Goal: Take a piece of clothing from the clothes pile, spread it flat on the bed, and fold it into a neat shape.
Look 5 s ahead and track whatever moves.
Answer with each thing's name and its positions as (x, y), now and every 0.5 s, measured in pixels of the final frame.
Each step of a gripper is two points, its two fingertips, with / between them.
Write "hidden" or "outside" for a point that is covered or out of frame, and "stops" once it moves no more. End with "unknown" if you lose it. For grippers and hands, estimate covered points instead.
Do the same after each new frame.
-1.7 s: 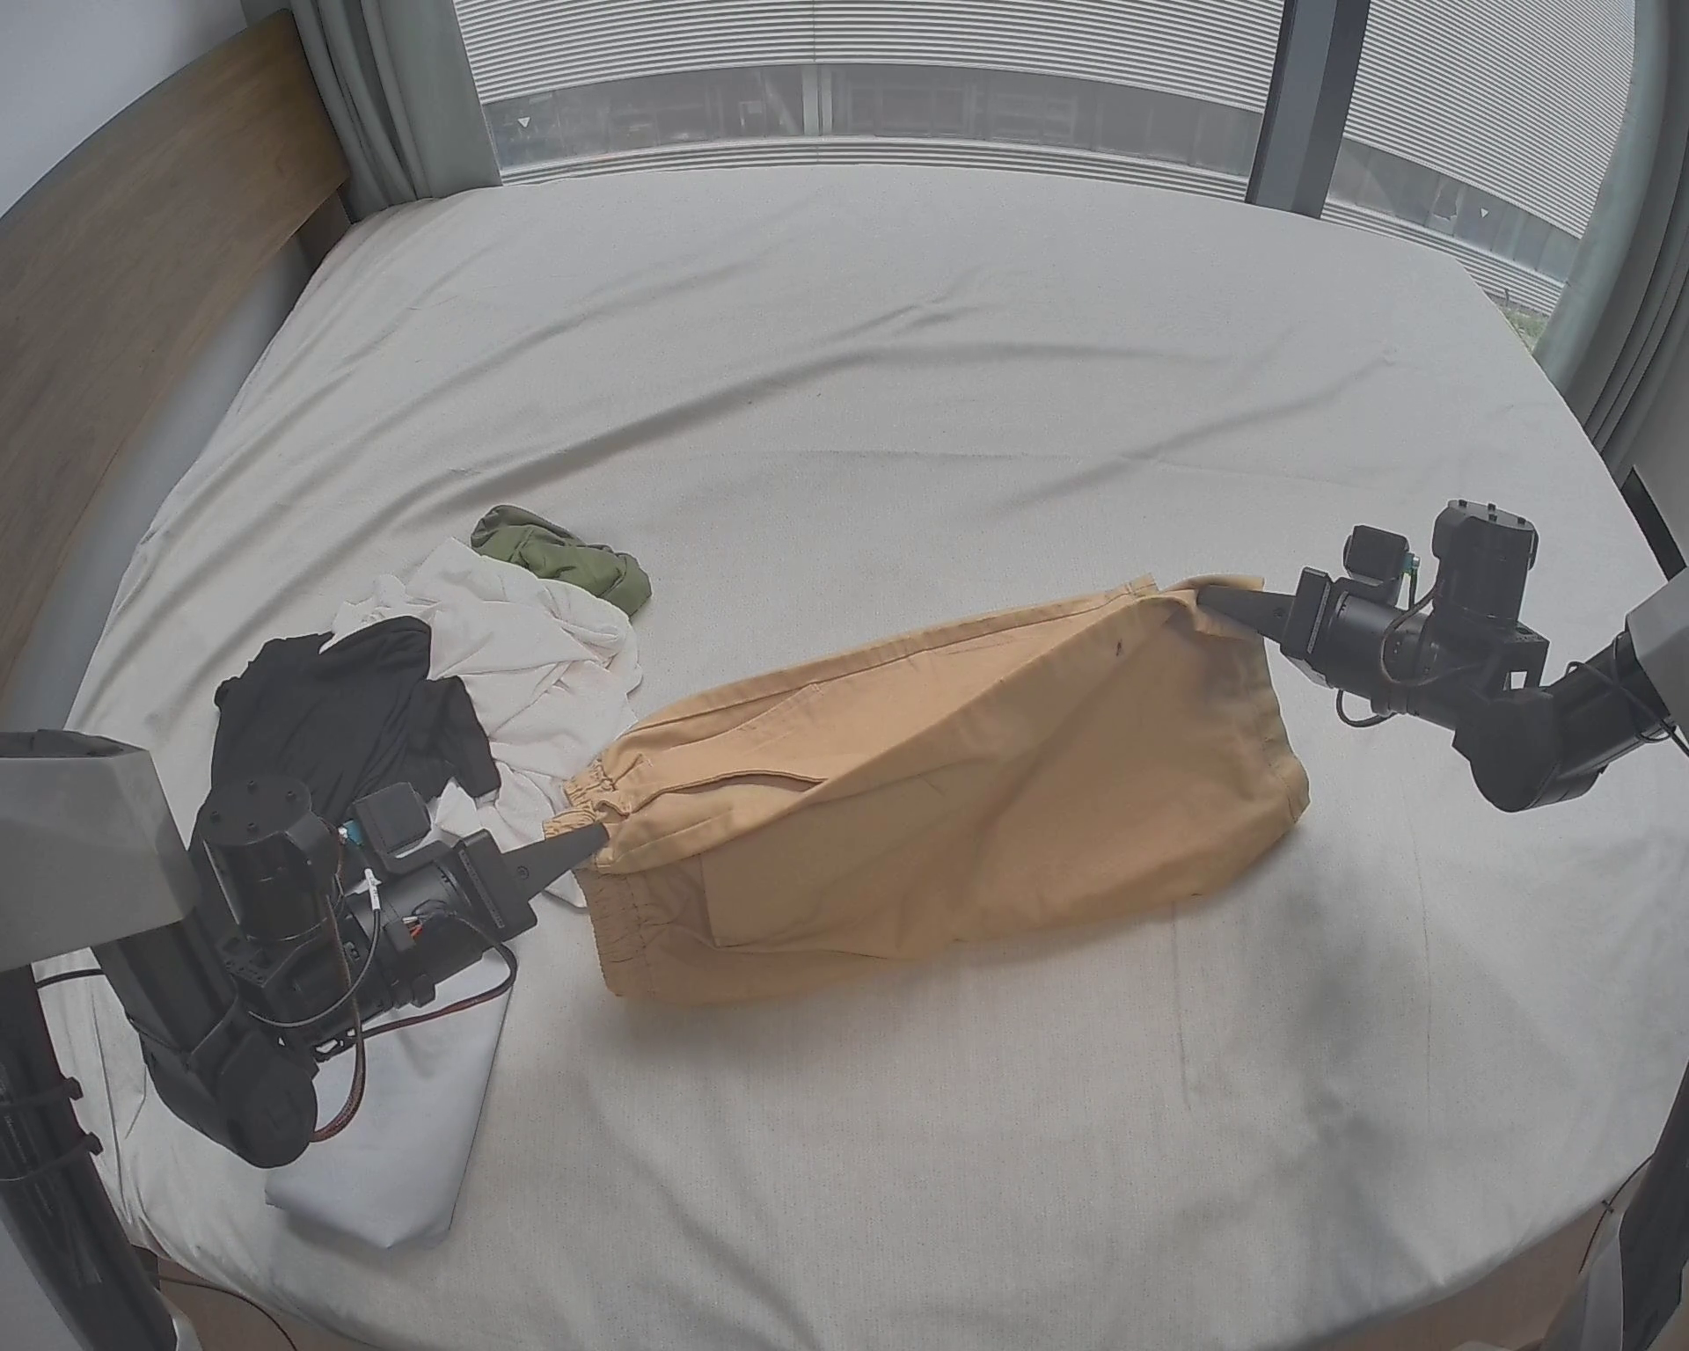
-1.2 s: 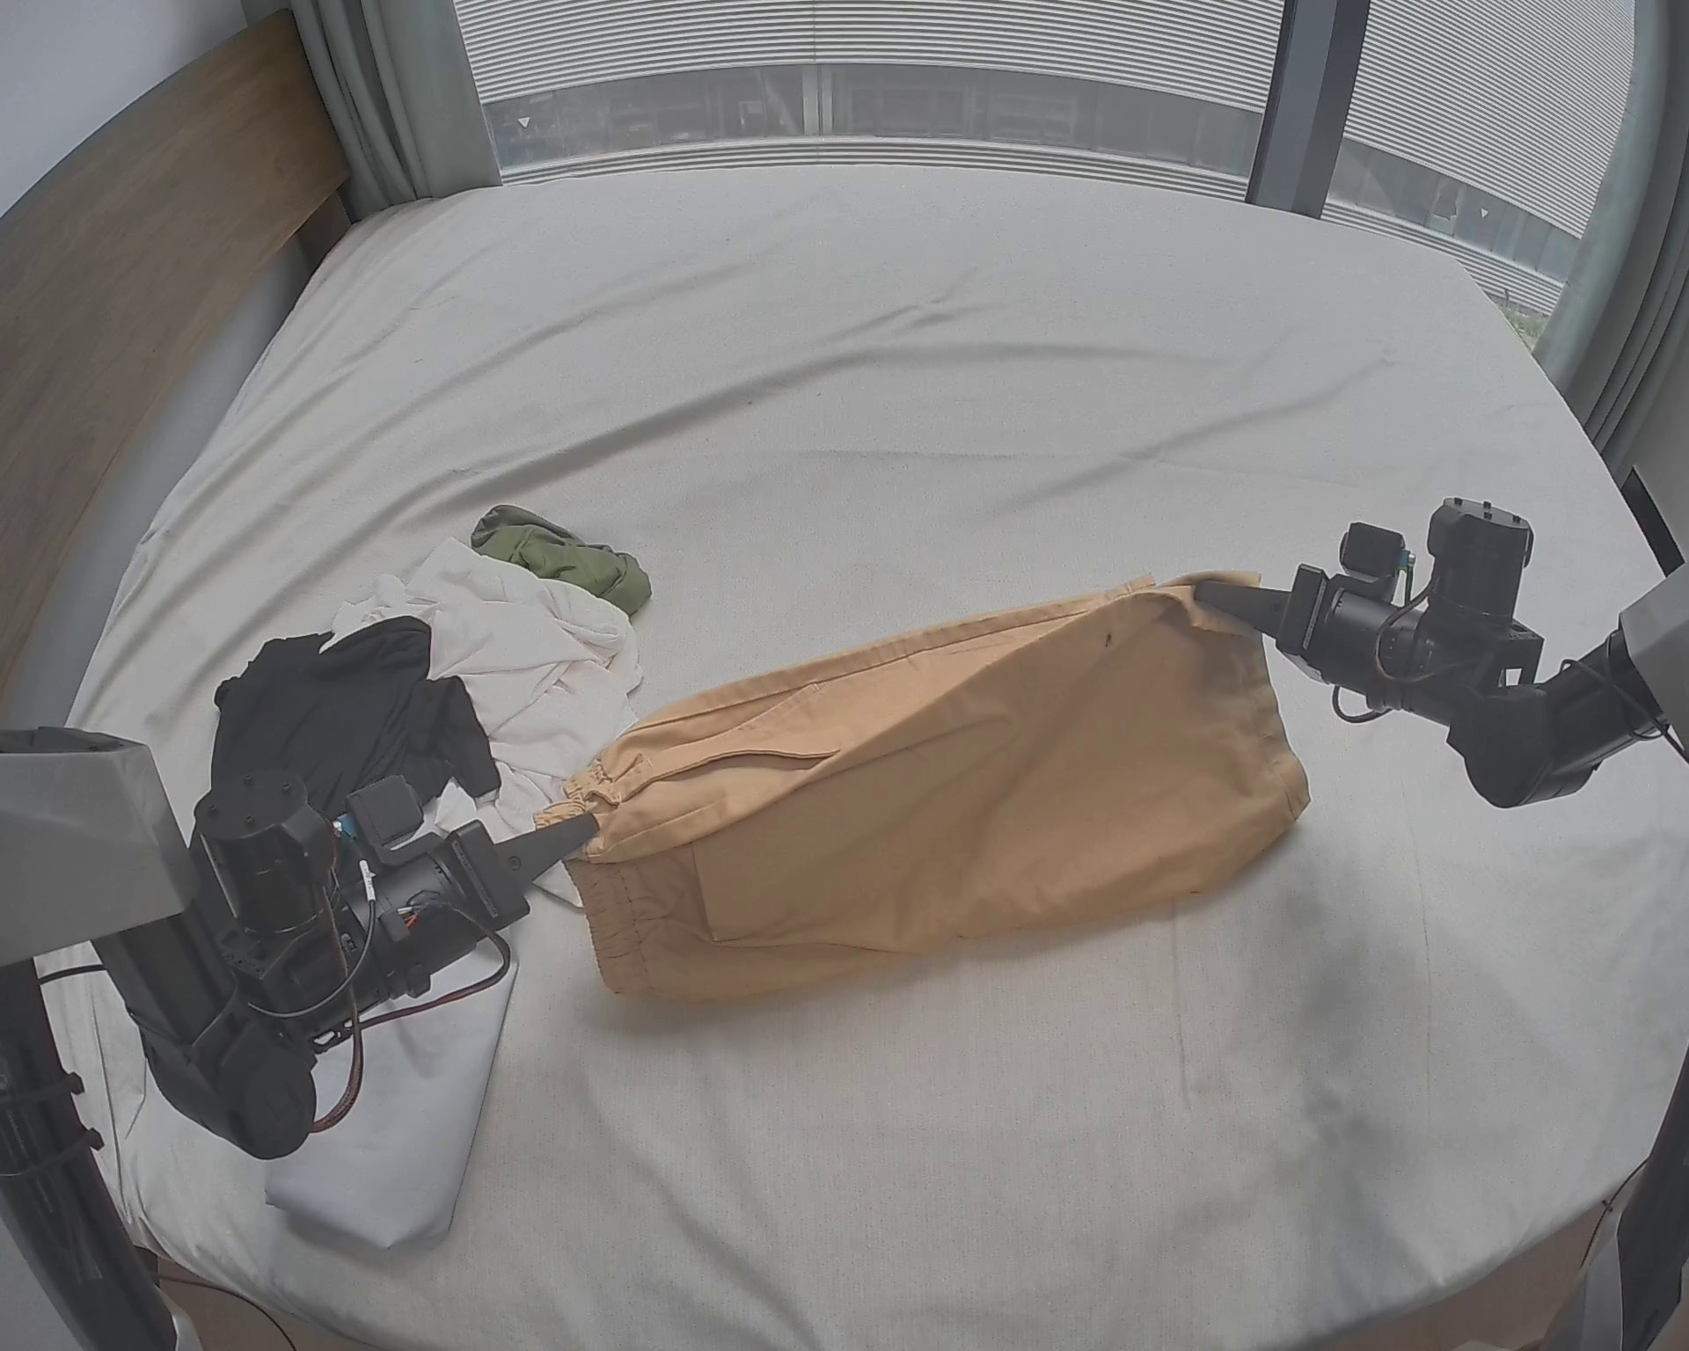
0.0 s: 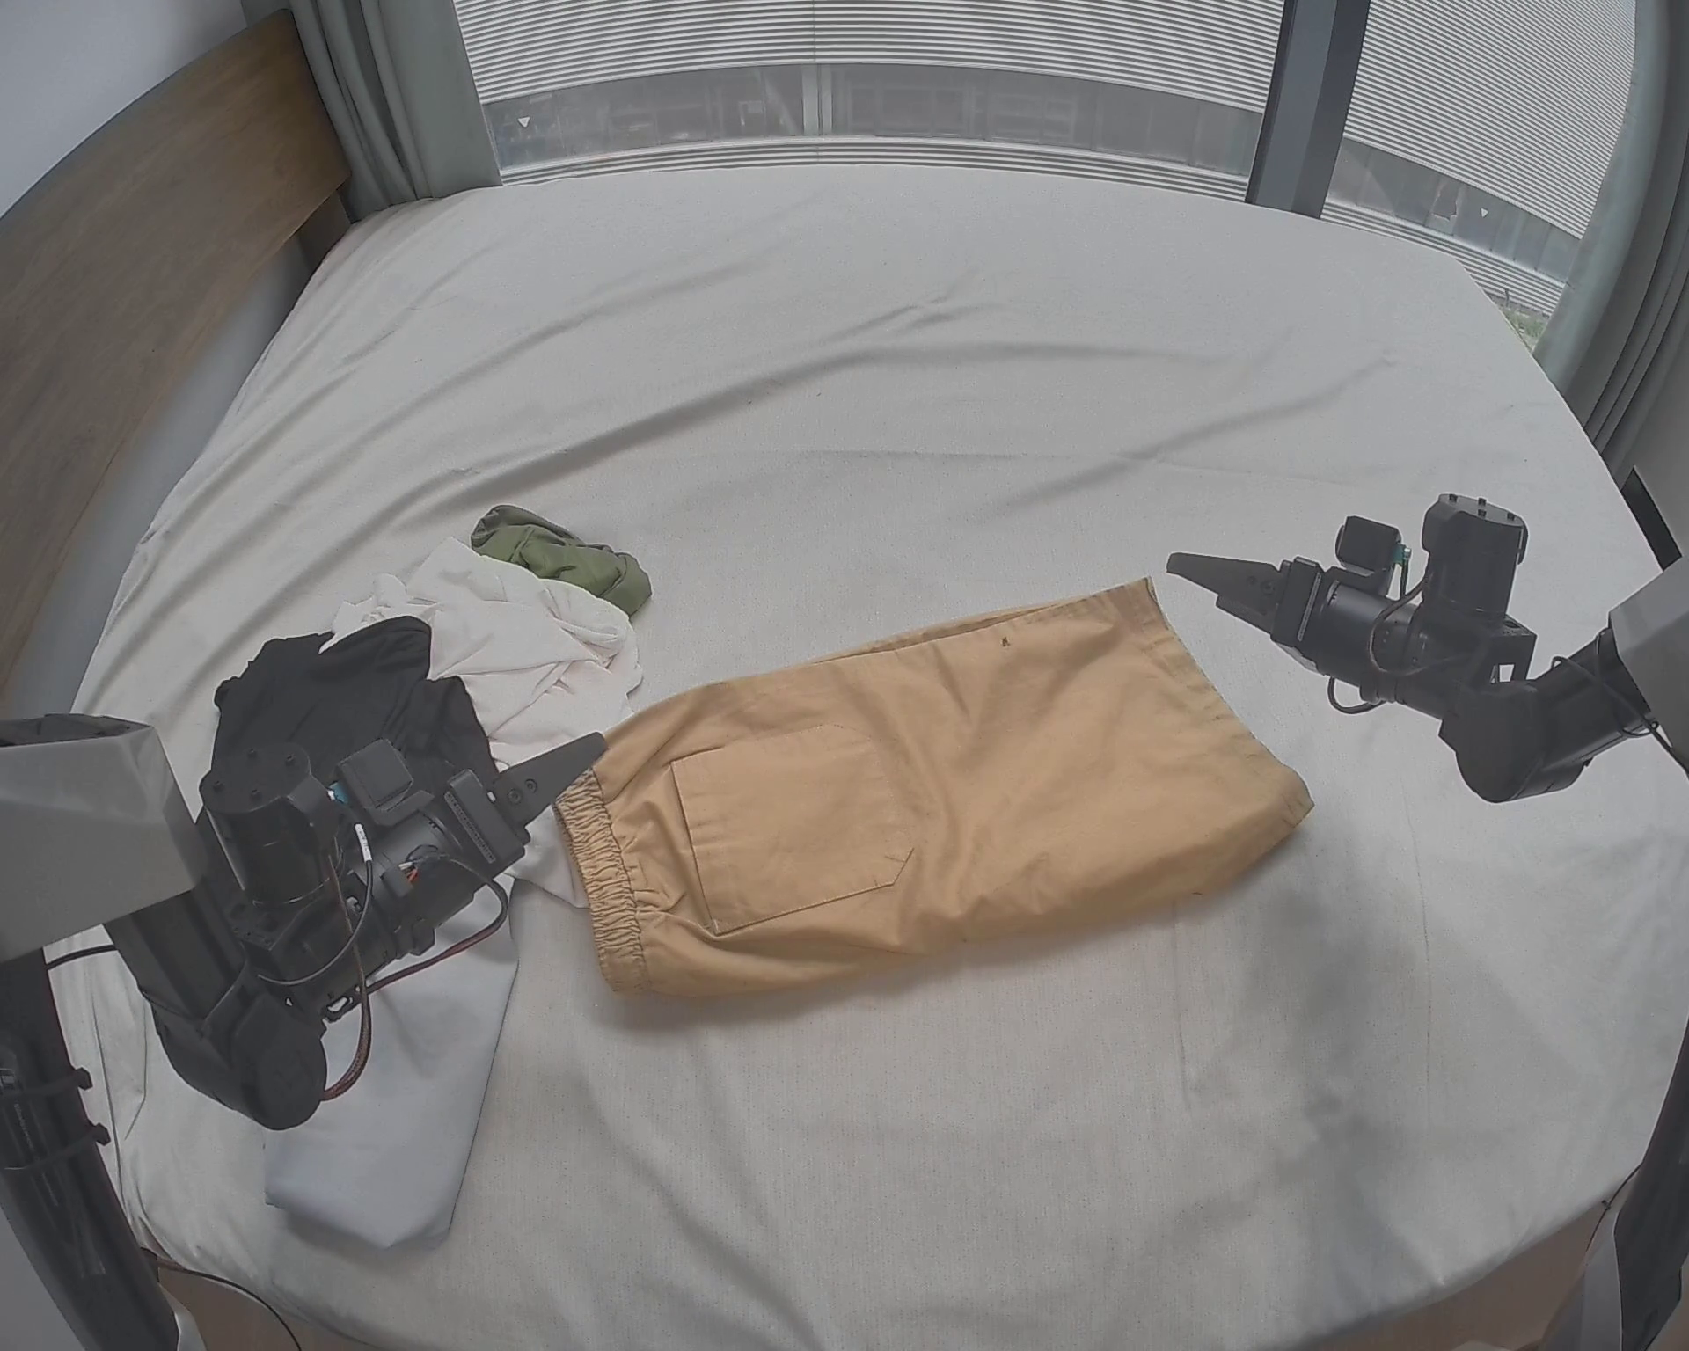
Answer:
tan shorts: (926, 797) (926, 797) (926, 797) (926, 797) (926, 797) (926, 797) (926, 797) (929, 799) (935, 809) (959, 843) (997, 884)
robot's left gripper: (538, 795)/(598, 744) (578, 837)/(642, 794) (605, 857)/(680, 831) (602, 855)/(678, 829) (601, 851)/(676, 825) (598, 848)/(673, 821) (590, 842)/(664, 813) stops
robot's right gripper: (1175, 561)/(1223, 596) (1231, 677)/(1279, 714) (1268, 751)/(1316, 785) (1243, 822)/(1296, 853) (1200, 807)/(1262, 838) (1142, 795)/(1205, 831) (1113, 776)/(1172, 816) (1130, 816)/(1142, 824) (1143, 856)/(1152, 860) (1168, 907)/(1177, 910) (1204, 991)/(1214, 992)

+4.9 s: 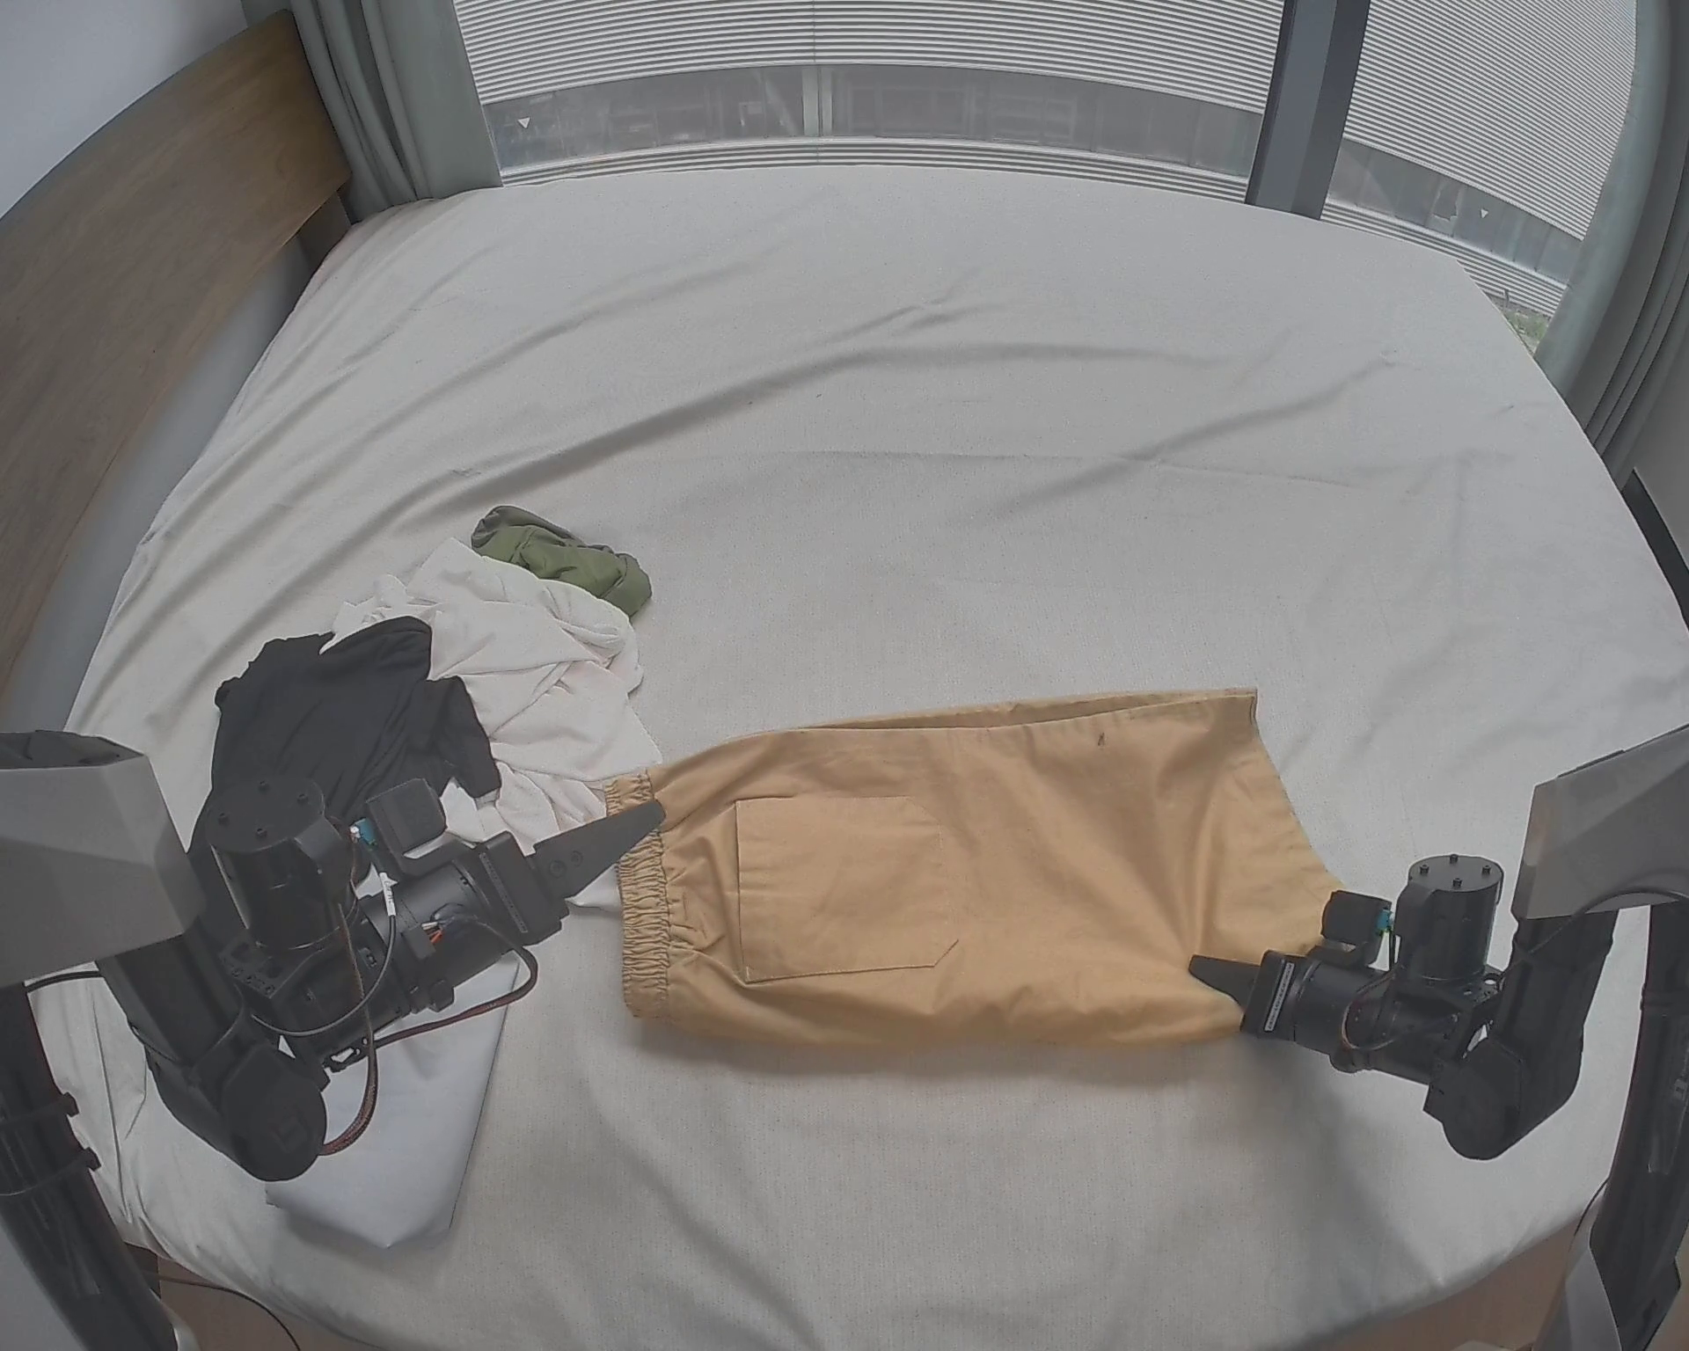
tan shorts: (992, 879) (1015, 907) (1038, 935) (1056, 958) stops
robot's left gripper: (582, 841)/(655, 811) (583, 842)/(655, 812) (584, 844)/(656, 814) (584, 845)/(657, 815) (588, 857)/(662, 828) (595, 891)/(669, 864) (625, 956)/(707, 941) (675, 998)/(760, 987) (728, 996)/(811, 979) (747, 987)/(818, 965) (746, 959)/(757, 955)
robot's right gripper: (1199, 969)/(1209, 970) (1228, 1042)/(1239, 1041) (1267, 1061)/(1279, 1061) (1244, 1041)/(1318, 1041) (1352, 947)/(1423, 968) (1387, 747)/(1428, 781) (1350, 573)/(1376, 602) (1354, 569)/(1378, 599) (1330, 596)/(1352, 621) (1322, 609)/(1345, 633) (1310, 624)/(1332, 646)

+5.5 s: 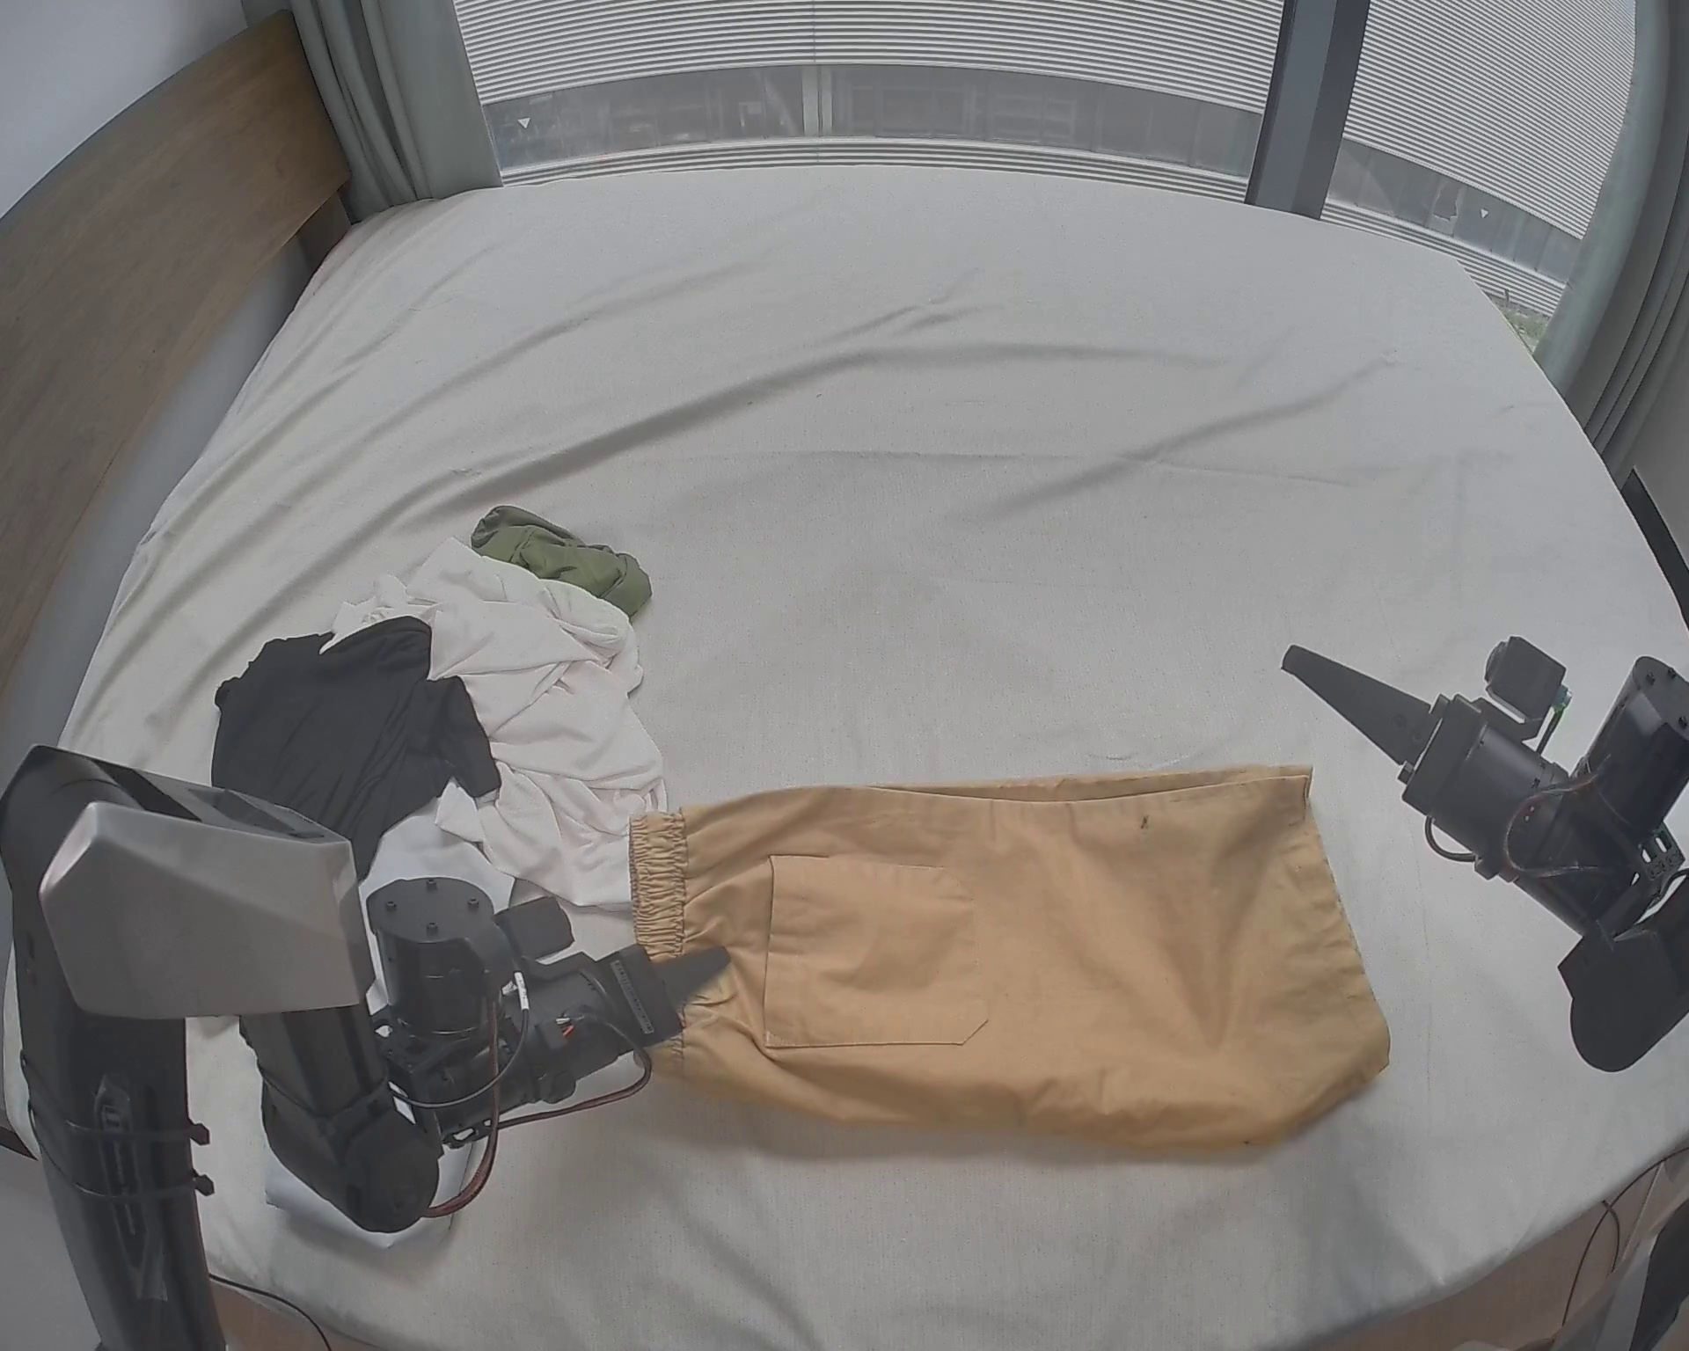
tan shorts: (1024, 955) (971, 958) (920, 969) (861, 978) (853, 981) (887, 979) (928, 975) (961, 972) (989, 968) (1013, 970) (1018, 982)
robot's left gripper: (706, 957)/(717, 952) (652, 947)/(662, 942) (606, 962)/(615, 956) (509, 967)/(516, 961) (530, 954)/(537, 950) (629, 934)/(638, 932) (732, 936)/(742, 935) (837, 933)/(848, 933) (937, 911)/(948, 910) (1045, 923)/(1056, 922) (1065, 948)/(1085, 947)
robot's right gripper: (1288, 657)/(1313, 676) (1199, 753)/(1240, 748) (1186, 770)/(1227, 763) (1180, 776)/(1222, 768) (1173, 781)/(1218, 774) (1175, 778)/(1220, 772) (1174, 776)/(1219, 770) (1179, 768)/(1223, 762) (1197, 740)/(1240, 738) (1222, 707)/(1263, 709) (1225, 701)/(1265, 703)

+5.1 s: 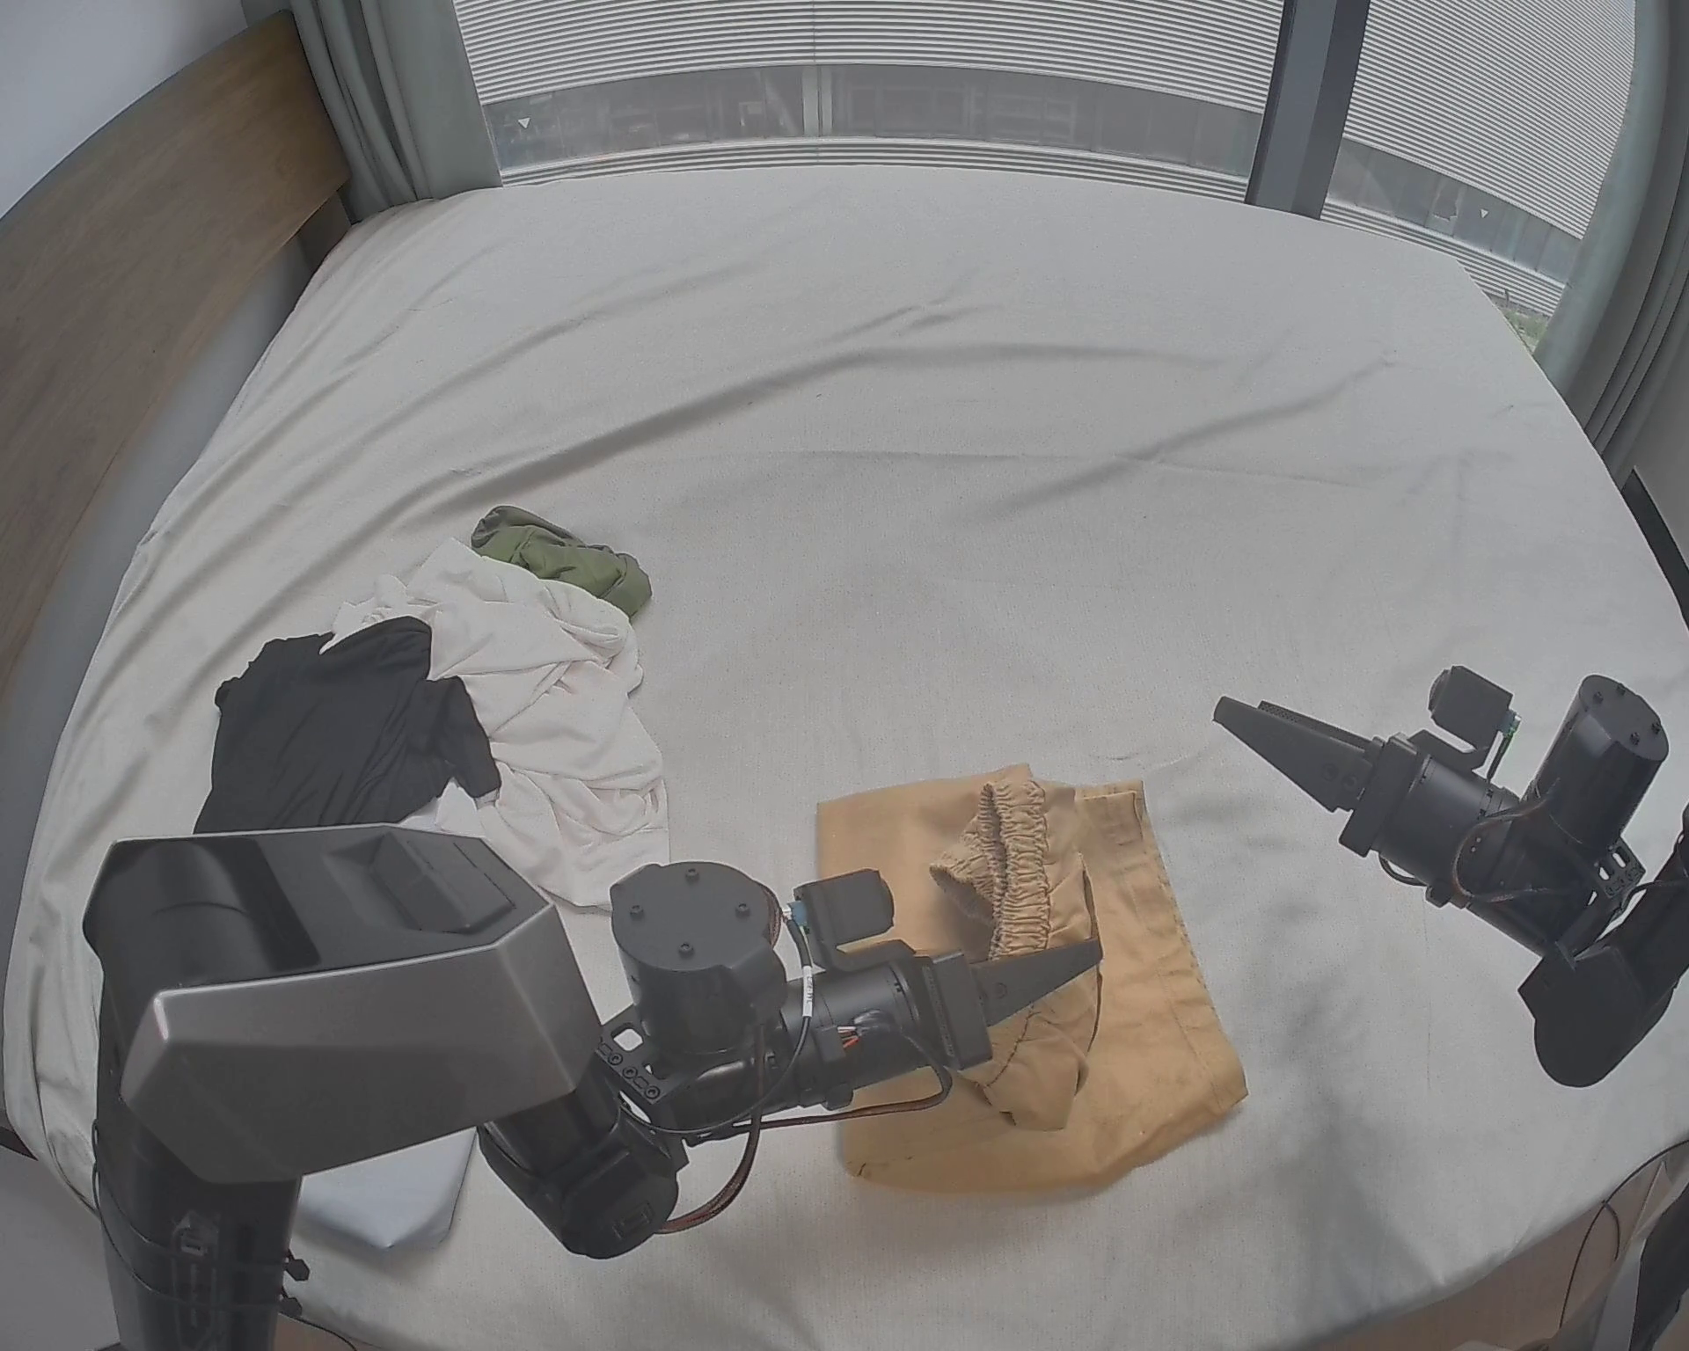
robot's left gripper: (1054, 948)/(1099, 946) (1037, 953)/(1133, 947) (1014, 937)/(1111, 932) (820, 865)/(908, 844) (662, 863)/(744, 866) (658, 897)/(744, 909) (667, 915)/(754, 926) stops
robot's right gripper: (1226, 701)/(1266, 703) (1226, 702)/(1266, 704) (1227, 704)/(1267, 706) (1224, 725)/(1265, 725) (1209, 847)/(1257, 823) (1218, 858)/(1268, 840) (1220, 931)/(1281, 914) (1180, 1041)/(1246, 1016) (1148, 1077)/(1214, 1052) (1113, 1082)/(1176, 1065) (1119, 1064)/(1153, 1056)

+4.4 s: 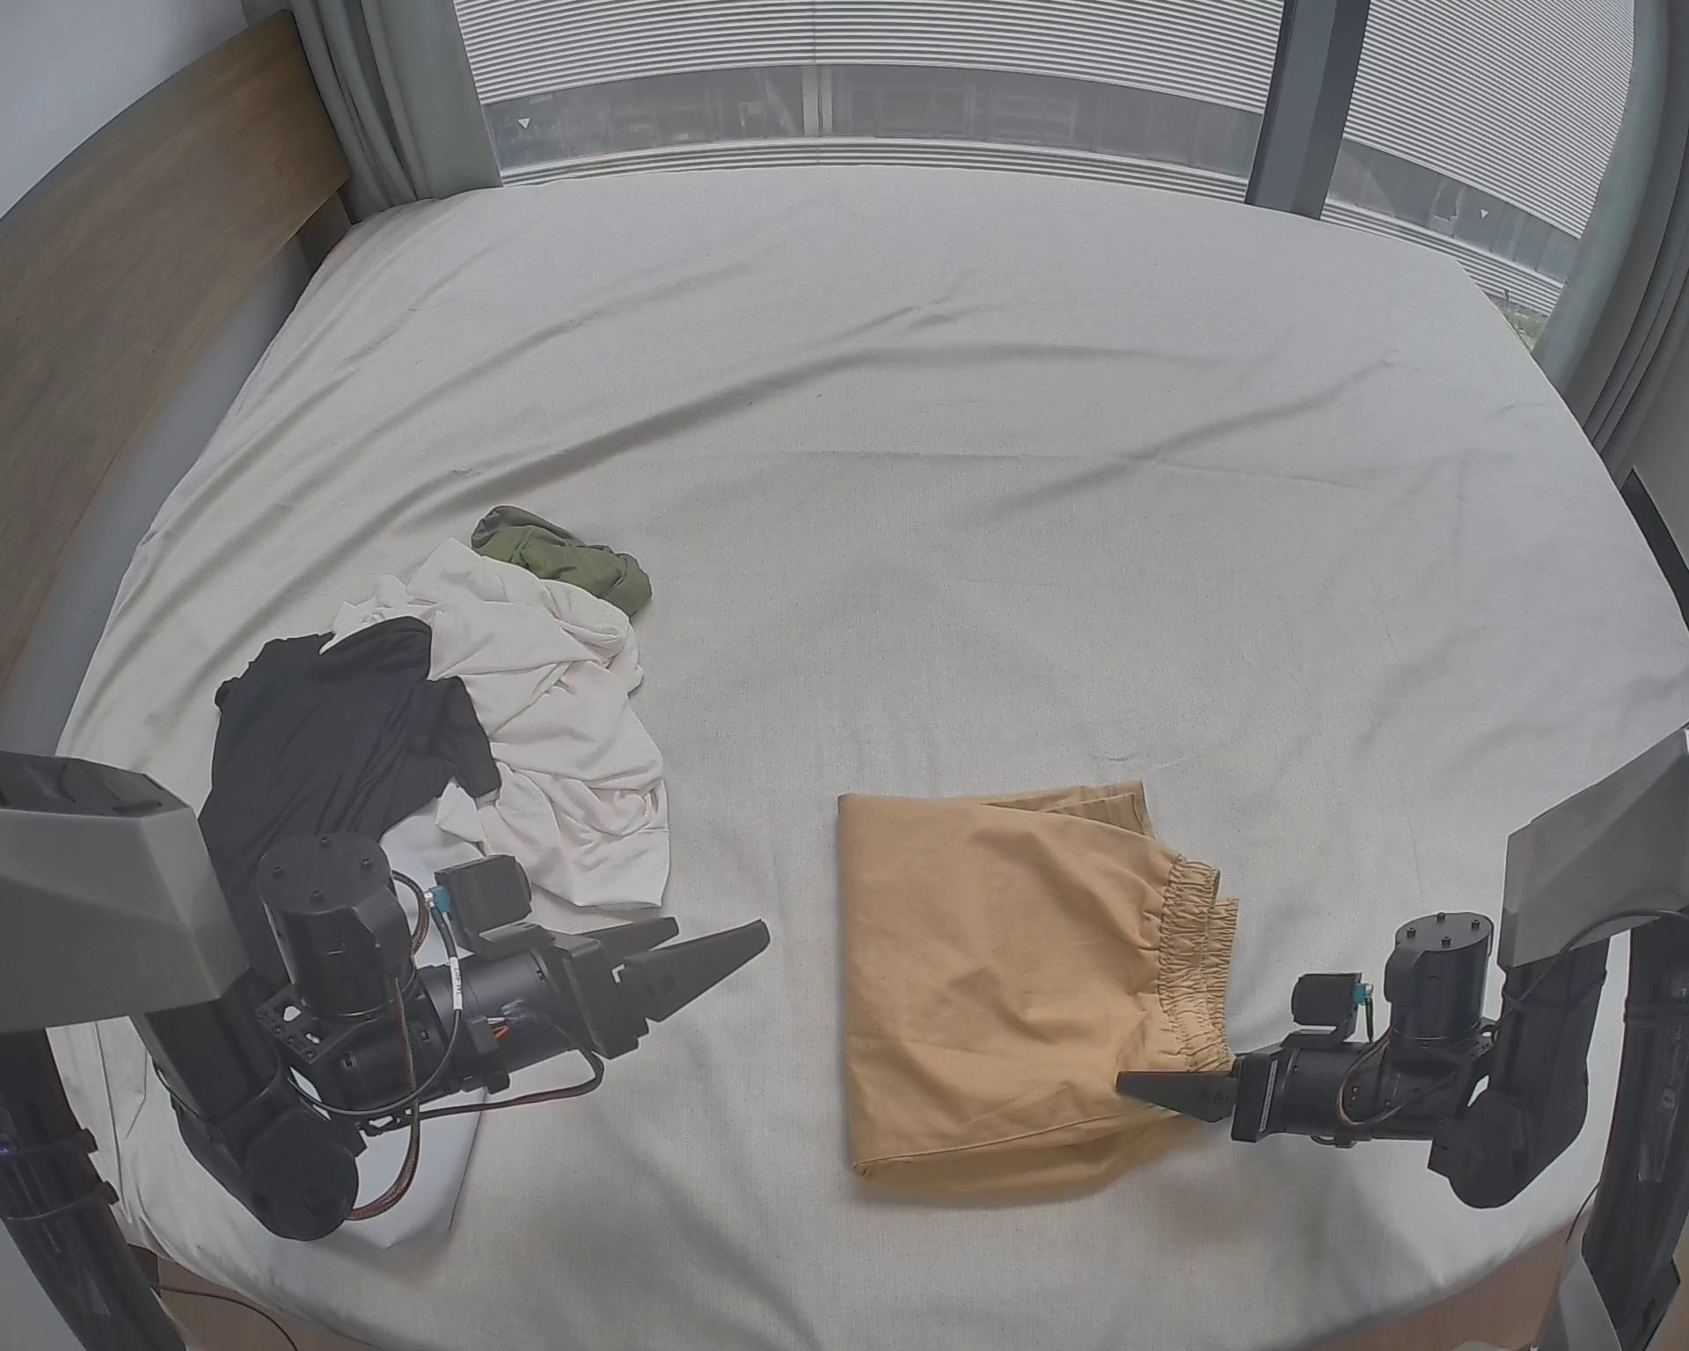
tan shorts: (1029, 989) (1025, 982) (1020, 975) (1016, 968) (1016, 871) (1009, 740) (989, 617) (970, 511) (935, 467) (921, 596) (945, 604)
robot's left gripper: (672, 921)/(759, 932) (672, 922)/(759, 932) (665, 907)/(752, 917) (649, 877)/(735, 885) (610, 864)/(696, 877) (597, 858)/(683, 871) (597, 857)/(683, 869) (597, 858)/(683, 870) (588, 854)/(672, 863) (584, 851)/(665, 855) (584, 846)/(665, 850)
robot's right gripper: (1120, 1079)/(1184, 1062) (1106, 1072)/(1164, 1058) (1118, 1071)/(1131, 1067) (1102, 981)/(1111, 976) (1112, 822)/(1118, 818) (1084, 655)/(1090, 659) (1062, 503)/(1069, 513) (1037, 393)/(1045, 406) (986, 383)/(995, 395) (991, 557)/(1002, 566) (1029, 633)/(1042, 641)

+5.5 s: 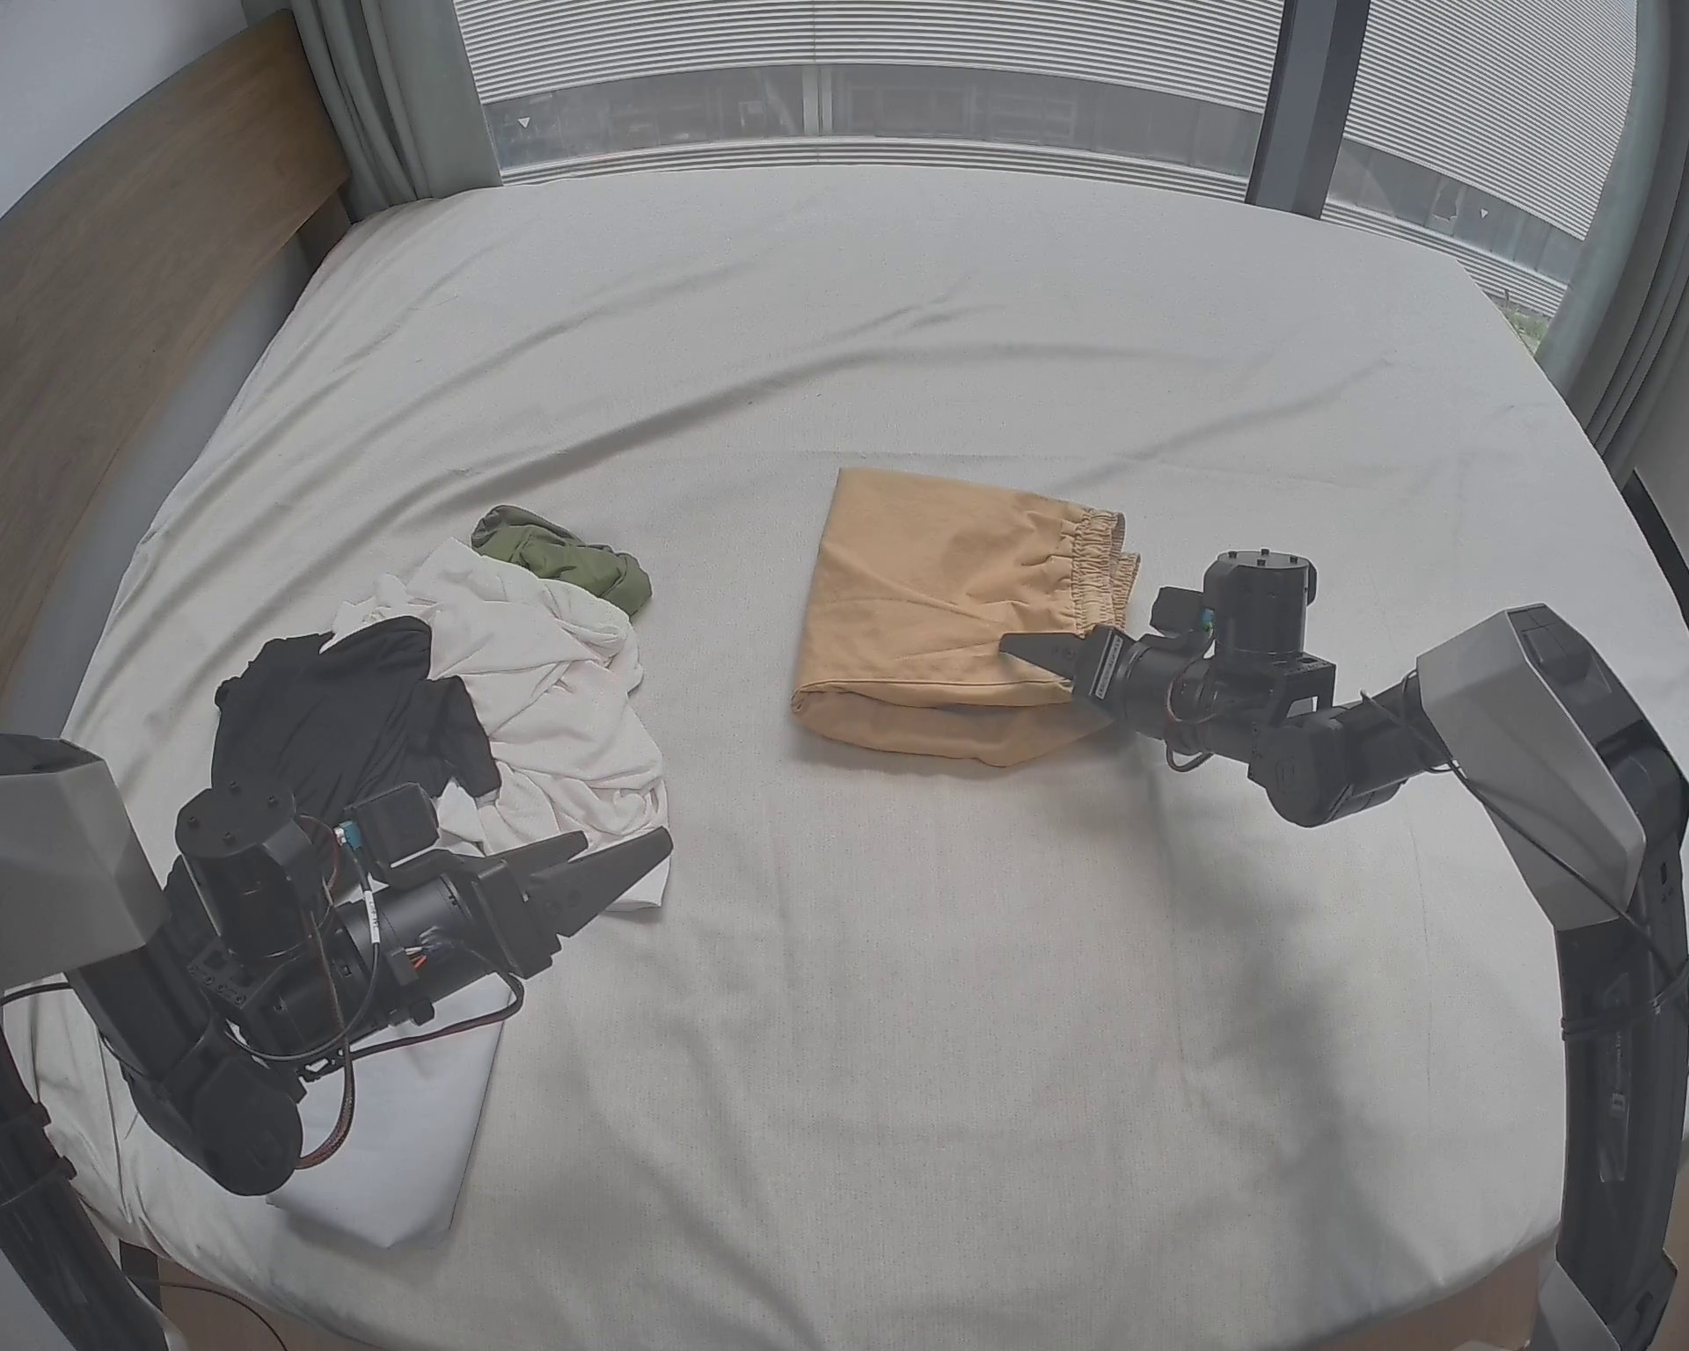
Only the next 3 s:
robot's left gripper: (581, 836)/(662, 840) (590, 848)/(670, 851) (572, 859)/(647, 877) (438, 878)/(455, 925) (332, 1062)/(321, 1159) (182, 1165)/(249, 1281) (92, 1127)/(211, 1204)
robot's right gripper: (1009, 639)/(1082, 677) (1090, 661)/(1166, 701) (1247, 583)/(1315, 632) (1439, 638)/(1466, 670) (1619, 764)/(1593, 748) (1619, 1106)/(1670, 1024) (1592, 1122)/(1678, 1066)

